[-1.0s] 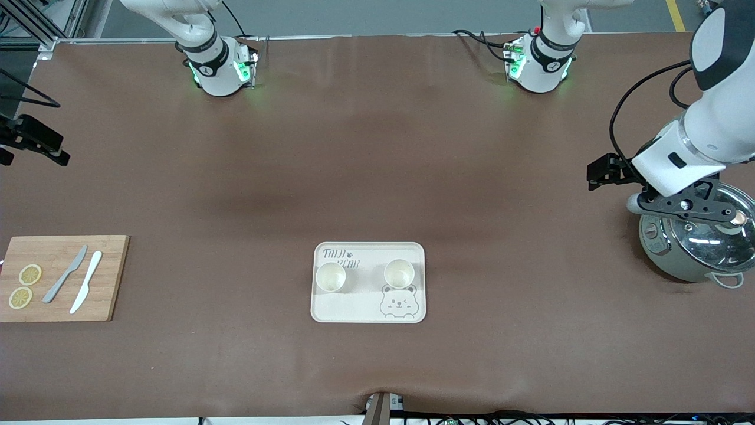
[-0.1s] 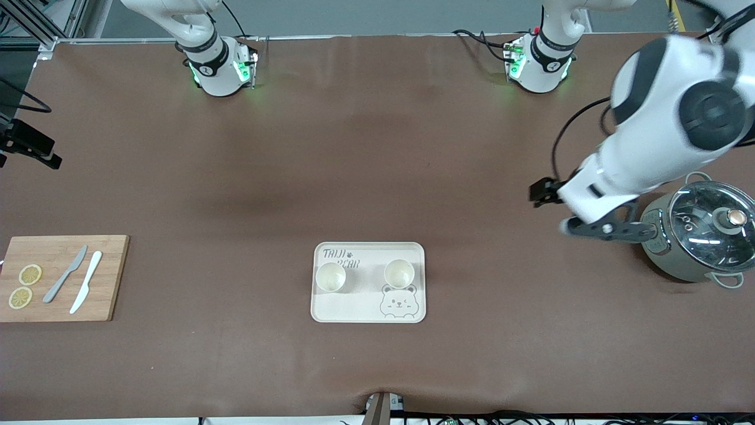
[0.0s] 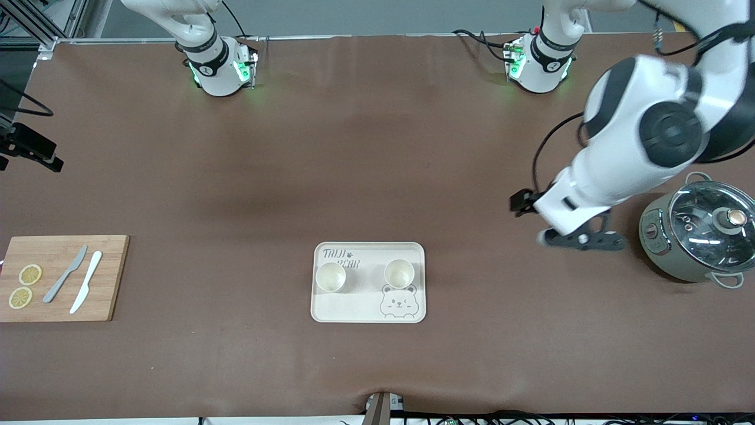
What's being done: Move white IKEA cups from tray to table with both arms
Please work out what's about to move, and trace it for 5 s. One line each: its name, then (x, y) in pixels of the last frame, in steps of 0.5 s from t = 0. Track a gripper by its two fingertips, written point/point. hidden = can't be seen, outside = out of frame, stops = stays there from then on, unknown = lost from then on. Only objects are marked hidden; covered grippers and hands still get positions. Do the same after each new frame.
white cup: (332, 277) (332, 277) (332, 277) (332, 277) (332, 277) (332, 277) (332, 277) (332, 277) (332, 277) (329, 279) (307, 286)
white cup: (399, 274) (399, 274) (399, 274) (399, 274) (399, 274) (399, 274) (399, 274) (399, 274) (399, 276) (434, 268) (470, 252)
robot's left gripper: (521, 211)/(565, 215) (441, 238)/(478, 237) (406, 243)/(440, 241) (392, 265)/(425, 265) (400, 277)/(434, 279) (399, 277)/(432, 280) (395, 274)/(427, 278) (399, 278)/(417, 280) (407, 280)/(408, 280) (437, 272)/(438, 272) (521, 253)/(522, 253)
robot's right gripper: (9, 167)/(60, 168) (35, 189)/(84, 188) (86, 218)/(129, 215) (132, 243)/(171, 241) (184, 256)/(219, 261) (245, 263)/(279, 269) (273, 273)/(306, 280) (288, 277)/(319, 284) (297, 274)/(327, 280) (311, 277)/(318, 278) (314, 280)/(315, 280)

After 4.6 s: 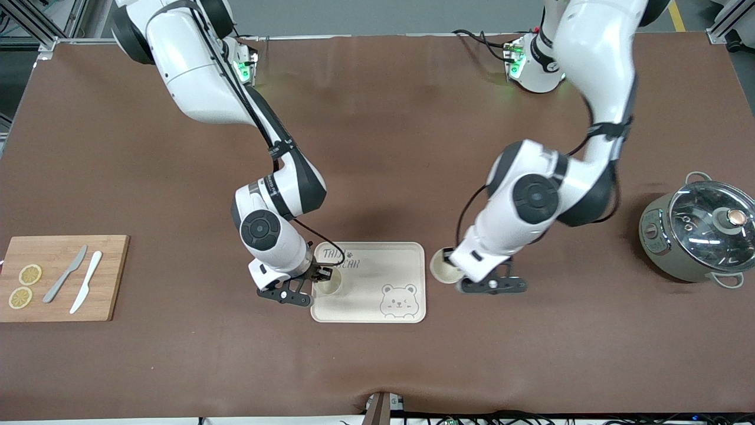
white cup: (328, 280) (299, 288) (270, 296) (233, 303) (196, 305) (182, 303) stops
white cup: (446, 266) (479, 247) (512, 228) (524, 222) (519, 229) (516, 233) stops
robot's left gripper: (461, 266)/(462, 266) (537, 243)/(538, 243) (544, 222)/(545, 223) (538, 222)/(539, 223) (528, 234)/(529, 234) (522, 238)/(530, 239) (518, 233)/(550, 238) (544, 230)/(584, 237) (575, 224)/(620, 229) (628, 194)/(680, 200) (647, 162)/(702, 169)
robot's right gripper: (315, 278)/(317, 278) (308, 282)/(309, 282) (264, 296)/(265, 296) (216, 305)/(217, 305) (175, 309)/(176, 309) (161, 308)/(162, 307) (163, 306)/(171, 304) (148, 310)/(180, 303) (124, 315)/(161, 306) (88, 289)/(130, 283) (61, 245)/(106, 246)

